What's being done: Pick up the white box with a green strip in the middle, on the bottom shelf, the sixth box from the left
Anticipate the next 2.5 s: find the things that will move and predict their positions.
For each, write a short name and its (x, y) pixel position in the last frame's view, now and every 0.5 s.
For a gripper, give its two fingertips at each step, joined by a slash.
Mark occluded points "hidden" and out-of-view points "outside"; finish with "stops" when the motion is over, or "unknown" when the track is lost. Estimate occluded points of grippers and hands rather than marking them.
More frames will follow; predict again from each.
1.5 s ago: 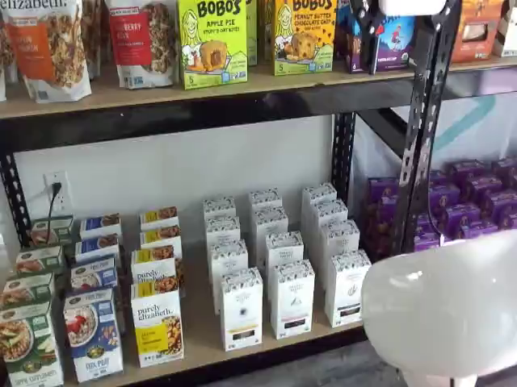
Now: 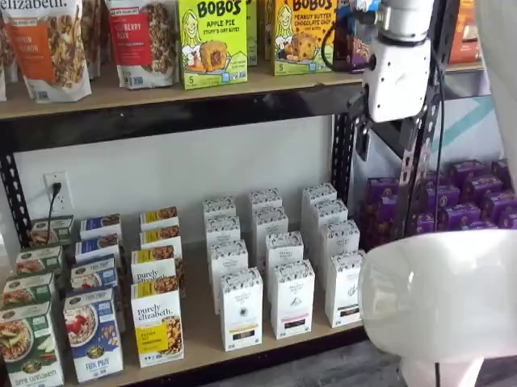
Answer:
black two-finger gripper: (364, 160)/(414, 158) (352, 197)/(397, 193) (340, 234)/(380, 228) (325, 256)/(362, 249) (312, 271)/(346, 261) (314, 275)/(347, 268)

